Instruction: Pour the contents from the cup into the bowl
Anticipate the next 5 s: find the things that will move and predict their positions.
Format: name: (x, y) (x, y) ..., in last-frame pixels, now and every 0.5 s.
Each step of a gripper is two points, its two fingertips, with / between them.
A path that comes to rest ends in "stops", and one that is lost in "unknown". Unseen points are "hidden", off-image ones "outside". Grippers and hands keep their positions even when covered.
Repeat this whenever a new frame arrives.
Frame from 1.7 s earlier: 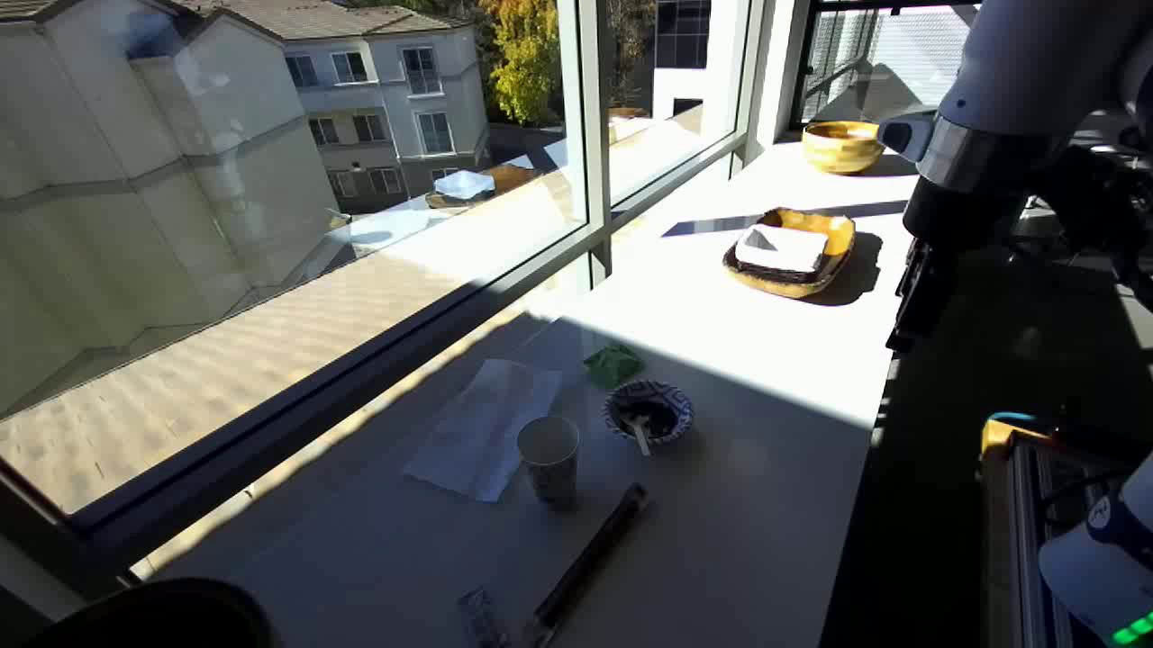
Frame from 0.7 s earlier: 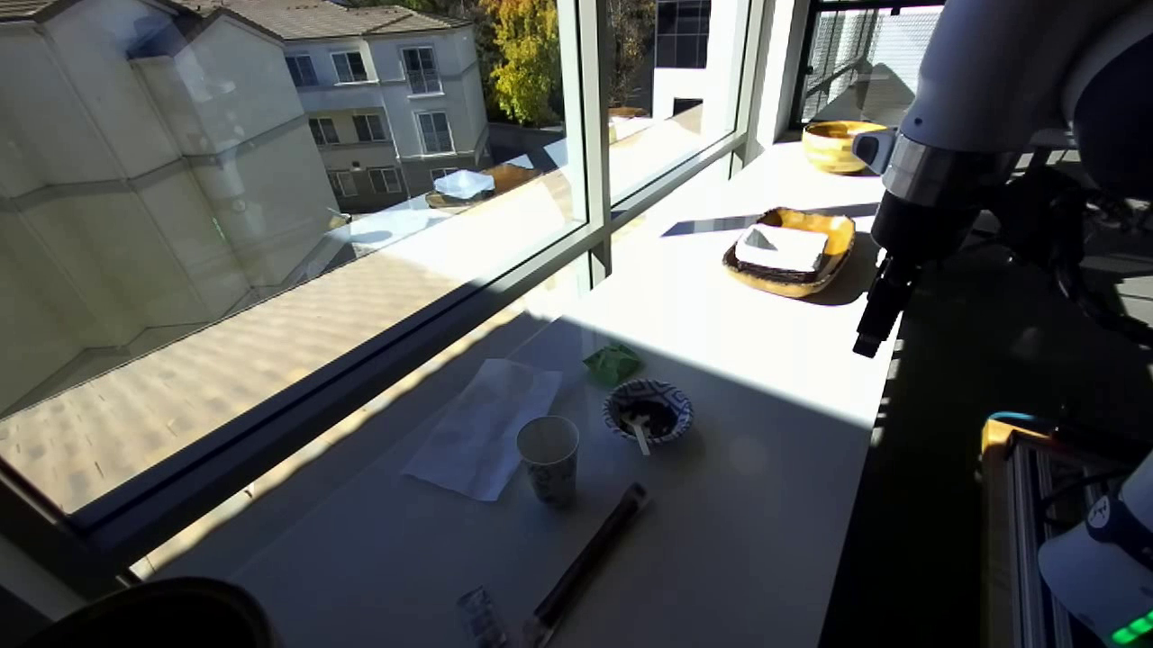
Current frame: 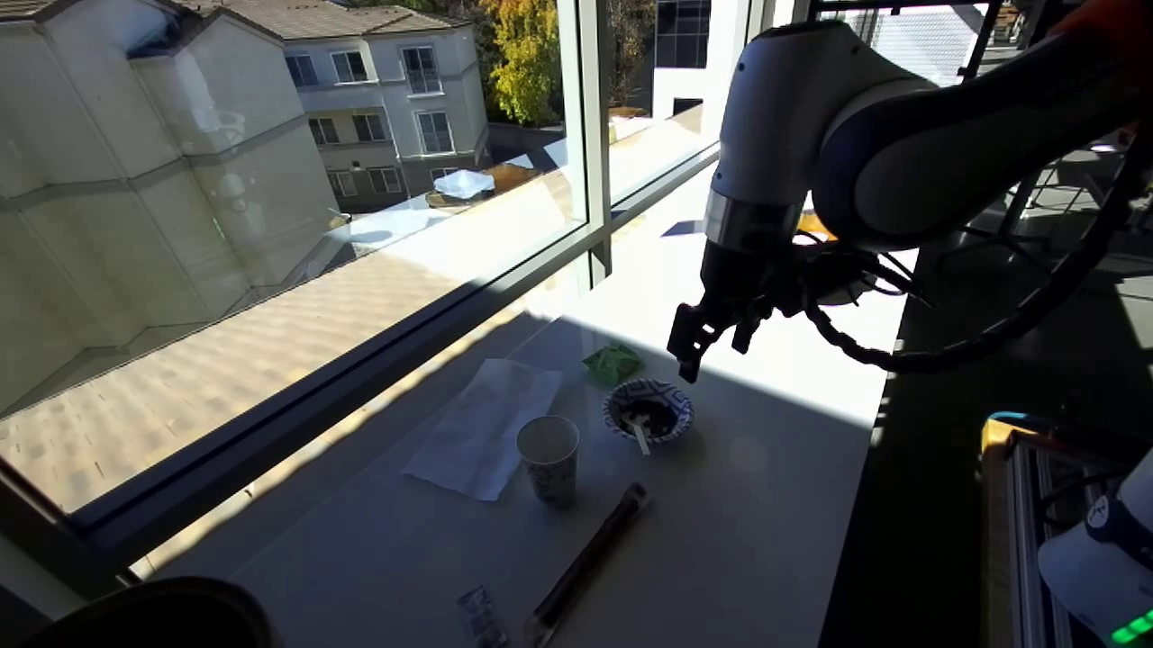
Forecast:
patterned paper cup: (550, 459) (550, 459) (550, 459) (550, 459) (550, 459) (550, 459) (550, 459) (547, 457) (542, 452) (537, 446) (543, 418)
gripper: (738, 350)/(691, 377) (639, 378)/(586, 402) (626, 380)/(572, 403) (622, 379)/(568, 401) (592, 388)/(541, 409) (552, 418)/(497, 439) (536, 430)/(478, 450) (516, 448)/(480, 461) (508, 457)/(494, 463) (508, 449)/(504, 450) (508, 390)/(506, 390)

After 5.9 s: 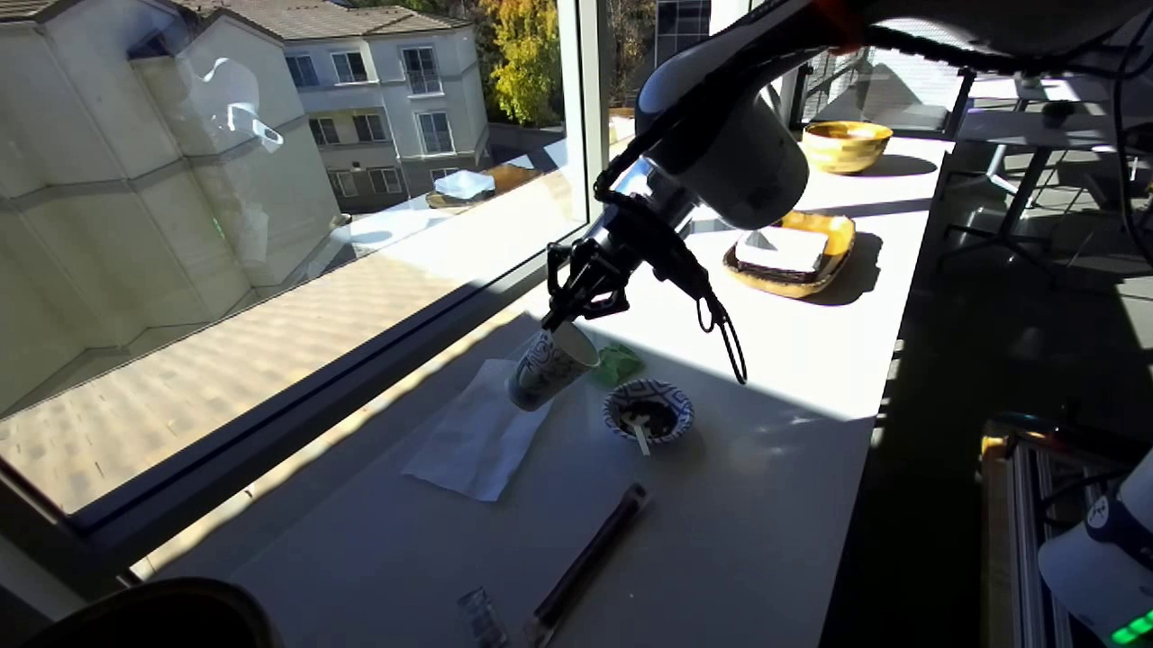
patterned paper cup: (553, 365) (582, 358) (611, 351) (609, 339) (611, 344) (634, 344) (651, 342) (651, 345) (648, 350) stops
gripper: (546, 330)/(544, 328) (619, 315)/(617, 314) (614, 316)/(612, 314) (617, 305)/(615, 303) (630, 305)/(629, 304) (653, 308)/(652, 306) (675, 298)/(674, 295) (668, 314)/(667, 312) stops

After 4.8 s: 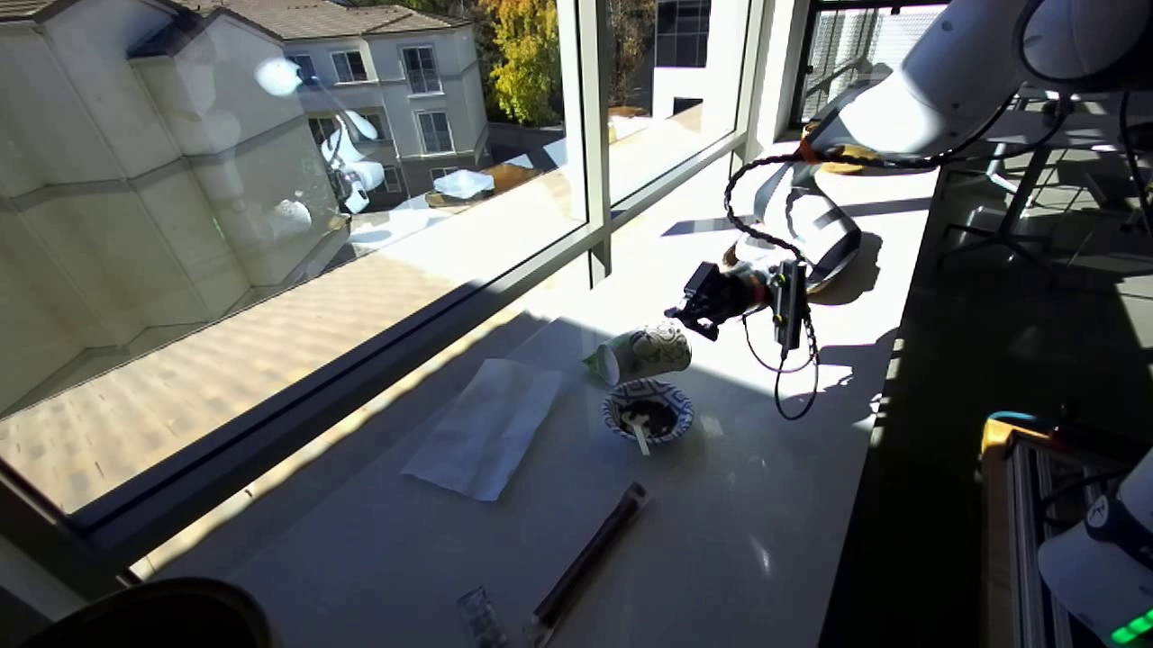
patterned paper cup: (645, 353) (635, 356) (623, 371) (617, 374) (611, 356) (611, 347) (605, 341) (592, 350) (589, 380) (609, 414) (620, 421)
gripper: (669, 323)/(669, 321) (661, 327)/(661, 325) (646, 345)/(646, 343) (639, 350)/(639, 348) (636, 333)/(636, 331) (638, 318)/(639, 316) (636, 320)/(636, 317) (612, 309)/(612, 307) (593, 340)/(592, 339) (607, 371)/(606, 371) (610, 383)/(609, 383)

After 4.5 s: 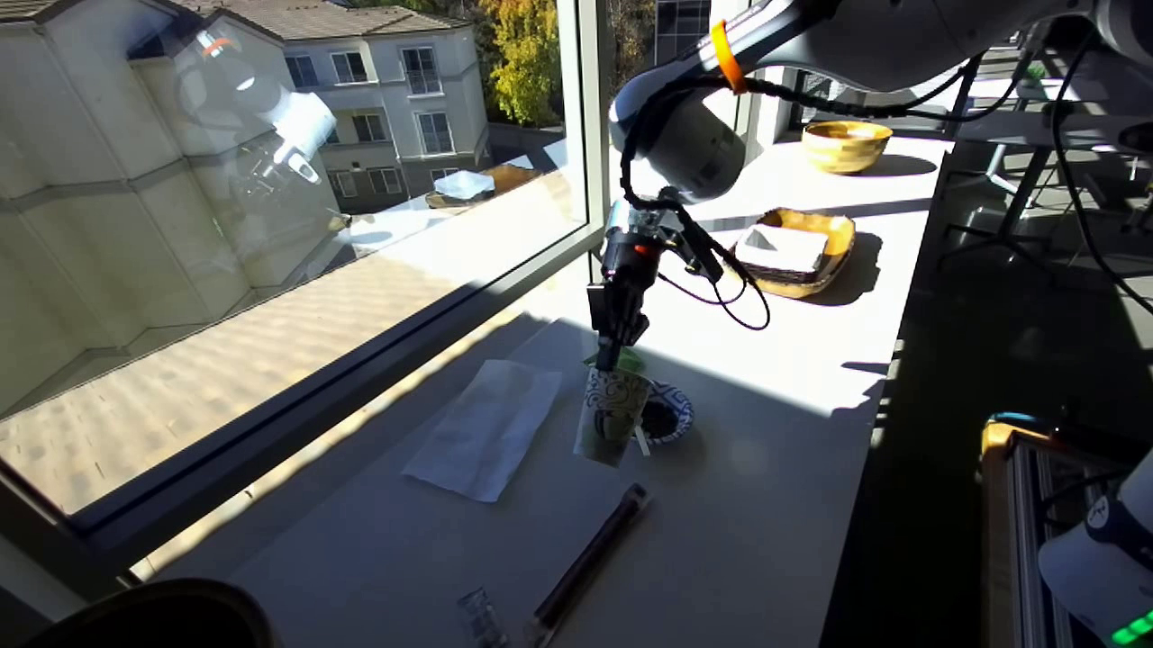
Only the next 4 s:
patterned paper cup: (611, 416) (620, 421) (620, 419) (614, 417) (609, 414) (590, 421) (575, 424) (563, 429) (560, 430)
gripper: (608, 373)/(607, 372) (610, 383)/(609, 383) (610, 382)/(609, 382) (607, 390)/(606, 391) (590, 395)/(589, 396) (568, 410)/(567, 412) (558, 418)/(557, 420) (551, 419)/(549, 422) (567, 372)/(549, 398)

